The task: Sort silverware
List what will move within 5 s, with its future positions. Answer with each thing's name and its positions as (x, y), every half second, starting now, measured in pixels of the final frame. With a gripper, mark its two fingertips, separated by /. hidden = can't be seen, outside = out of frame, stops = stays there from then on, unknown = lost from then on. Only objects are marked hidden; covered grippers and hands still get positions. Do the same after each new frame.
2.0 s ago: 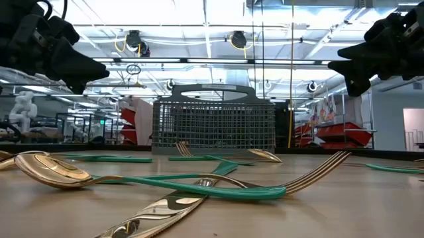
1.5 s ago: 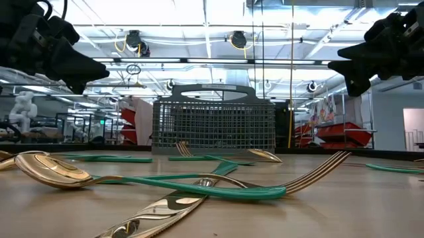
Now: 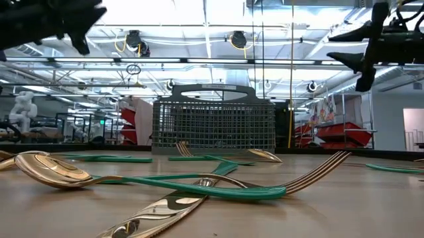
robot's left gripper: (106, 5)/outside outside (100, 9)/(100, 1) (95, 21)/(96, 14) (94, 30)/(96, 23) (94, 34)/(96, 28) (94, 34)/(96, 28) (93, 36)/(95, 30) (101, 50)/(103, 44) (141, 84)/(145, 79) (161, 112)/(165, 110)
robot's right gripper: (328, 39)/(326, 52) outside (267, 32)/(269, 45) (227, 112)/(234, 116) (219, 138)/(227, 138) (218, 139)/(226, 139) (210, 140)/(219, 138) (212, 130)/(220, 128) (196, 119)/(206, 121) (180, 68)/(188, 73) (180, 49)/(188, 54)

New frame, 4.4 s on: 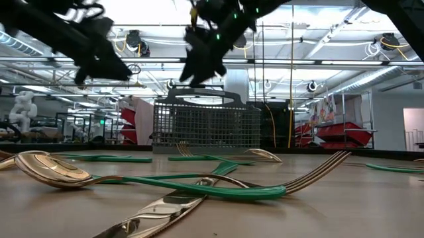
green-handled gold spoon: (240, 155) (240, 155) (240, 155) (240, 155) (240, 155) (240, 155) (240, 155) (243, 127) (247, 91) (250, 66) (249, 82)
robot's left gripper: (132, 81)/(135, 76) (160, 107)/(164, 105) (162, 122)/(167, 121) (166, 115)/(170, 114) (180, 85)/(182, 78) (160, 31)/(159, 22) (146, 14)/(144, 4) (142, 8)/outside (138, 1)/outside (140, 17)/(138, 8) (140, 30)/(140, 22)
robot's right gripper: (180, 78)/(188, 83) (180, 49)/(188, 53) (186, 55)/(194, 59) (188, 56)/(195, 61) (227, 81)/(230, 85) (216, 129)/(222, 130) (215, 162)/(222, 160) (231, 152)/(231, 152) (228, 72)/(228, 72) (240, 72)/(240, 72) (241, 86)/(241, 86)

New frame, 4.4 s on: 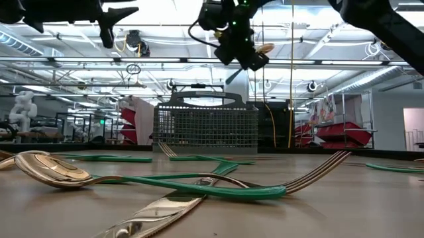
gray cutlery basket: (205, 124) (211, 125) (216, 125) stops
green-handled gold spoon: (250, 63) (249, 79) (248, 95) (242, 112) (238, 123) stops
robot's left gripper: (139, 11)/(137, 1) (140, 28)/(140, 19) (140, 31)/(140, 23) (140, 30)/(140, 23) (140, 31)/(140, 23) (140, 31)/(140, 23) (140, 30)/(140, 23) (137, 27)/(136, 19) (126, 24)/(126, 16) (123, 30)/(123, 22) (123, 31)/(123, 23)
robot's right gripper: (244, 69)/(244, 69) (237, 81)/(237, 81) (251, 102)/(251, 102) (252, 106)/(244, 102) (249, 102)/(239, 97) (235, 75)/(229, 66) (207, 48)/(211, 56) (172, 105)/(177, 110) (160, 135)/(165, 138) (161, 145)/(165, 148) (164, 151)/(164, 151)

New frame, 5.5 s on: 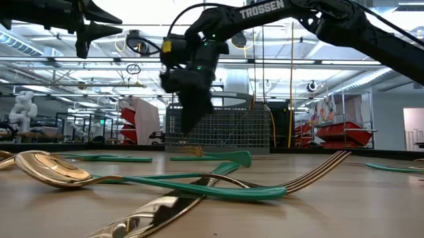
green-handled gold fork: (215, 155) (215, 155) (224, 149) (200, 80) (200, 79) (203, 101) (206, 115) (212, 123) stops
green-handled gold knife: (225, 159) (225, 159) (225, 159) (225, 159) (225, 159) (225, 159) (225, 159) (225, 159) (225, 159) (225, 159) (220, 151)
robot's left gripper: (123, 32)/(123, 24) (122, 35)/(123, 27) (122, 36)/(123, 28) (122, 36)/(123, 29) (122, 37)/(123, 30) (121, 42)/(122, 35) (121, 41)/(122, 34) (120, 46)/(122, 40) (118, 53)/(120, 46) (117, 57)/(119, 51) (116, 60)/(118, 53)
robot's right gripper: (186, 132)/(188, 134) (183, 147)/(189, 148) (193, 151)/(193, 151) (186, 49)/(186, 49) (197, 59)/(197, 59) (198, 81)/(198, 81) (195, 85)/(197, 84) (188, 45)/(192, 47) (220, 105)/(218, 107) (216, 142)/(211, 142) (227, 174)/(226, 173)

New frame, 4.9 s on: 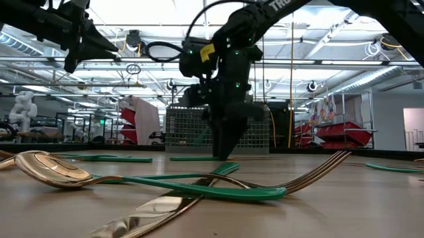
green-handled gold knife: (225, 159) (203, 119) (182, 80) (165, 52) (170, 68) (174, 84) (178, 98) (177, 107) (176, 115) stops
robot's left gripper: (116, 58)/(118, 52) (115, 61)/(117, 55) (115, 61)/(117, 55) (115, 61)/(117, 55) (115, 61)/(117, 56) (114, 62)/(117, 57) (114, 62)/(117, 57) (112, 67)/(114, 61) (90, 96)/(92, 89) (85, 126)/(89, 120) (76, 153)/(80, 151)
robot's right gripper: (225, 169)/(220, 166) (222, 163)/(222, 163) (178, 101)/(178, 101) (164, 34)/(164, 34) (176, 56)/(176, 56) (180, 78)/(181, 78) (178, 80)/(183, 82) (165, 45)/(167, 49) (181, 65)/(182, 70) (206, 58)/(206, 62) (218, 63)/(217, 66)

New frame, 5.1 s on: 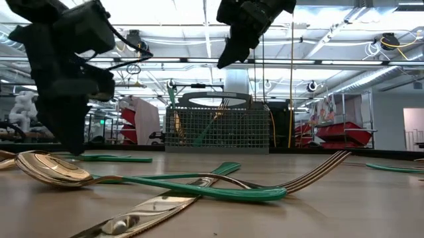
green-handled gold spoon: (61, 157) (61, 157) (132, 120) (193, 119) (216, 150) stops
robot's left gripper: (78, 156)/(81, 155) (80, 160)/(80, 160) (138, 114)/(138, 114) (184, 50)/(184, 50) (181, 46)/(183, 44) (154, 45)/(157, 43) (149, 50)/(151, 49) (148, 50)/(151, 50) (146, 53)/(148, 52) (146, 53)/(149, 52) (180, 74)/(180, 74)
robot's right gripper: (218, 63)/(217, 66) (222, 59)/(220, 64) (235, 27)/(235, 32) (246, 22)/(247, 27) (245, 74)/(243, 76) (221, 131)/(222, 128) (239, 138)/(239, 136) (237, 138)/(237, 138) (236, 142)/(236, 142) (241, 142)/(241, 142) (255, 55)/(255, 55)

